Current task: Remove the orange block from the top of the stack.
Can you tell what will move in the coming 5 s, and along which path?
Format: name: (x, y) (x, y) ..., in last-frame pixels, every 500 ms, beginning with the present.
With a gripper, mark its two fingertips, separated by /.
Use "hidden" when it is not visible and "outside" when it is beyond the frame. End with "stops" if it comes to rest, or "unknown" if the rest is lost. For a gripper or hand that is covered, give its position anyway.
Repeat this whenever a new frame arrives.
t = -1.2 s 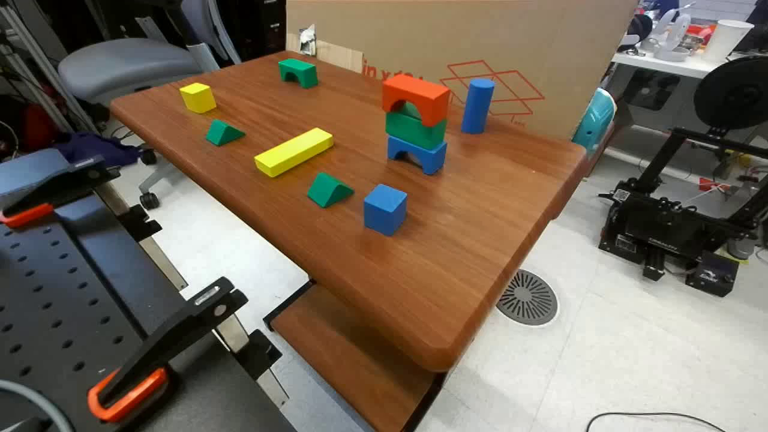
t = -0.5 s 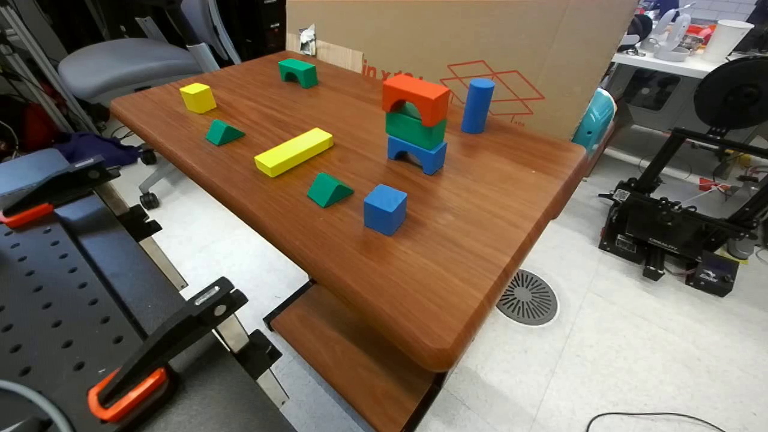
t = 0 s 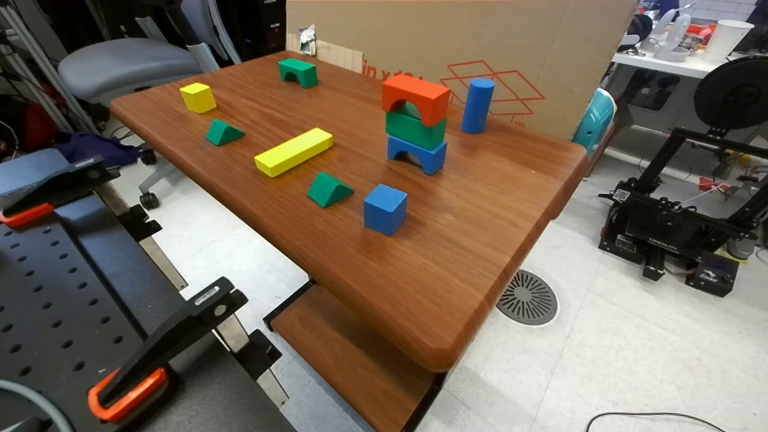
orange arch block: (415, 98) (415, 98) (415, 98) (415, 98) (415, 98) (415, 98) (415, 98) (412, 98) (402, 76) (364, 58) (342, 77)
gripper: outside outside outside (400, 9)/outside (463, 62)/(379, 42) (473, 82)/(393, 63) (446, 93)/(374, 72) (433, 107)/(381, 91) (435, 82)/(386, 69) (379, 61)/(339, 49) (351, 81)/(318, 69)

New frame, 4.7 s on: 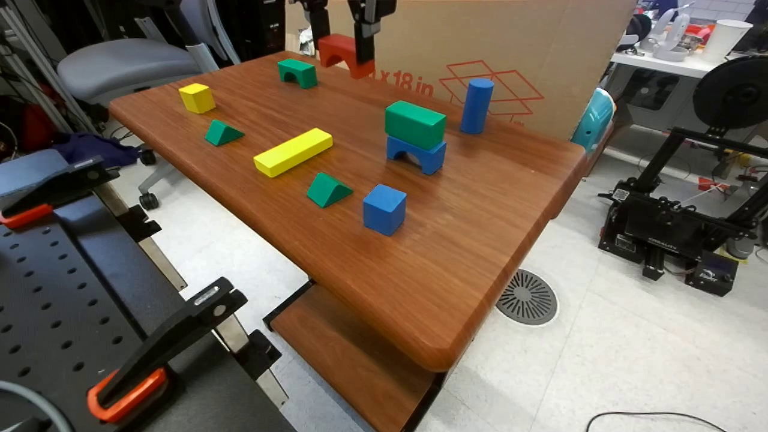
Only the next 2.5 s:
orange arch block: (347, 55) (340, 88) (343, 102) (344, 109) stops
gripper: (364, 61)/(327, 50) (353, 95)/(320, 82) (357, 118)/(326, 105) (361, 110)/(315, 93) (331, 42)/(276, 21) unknown

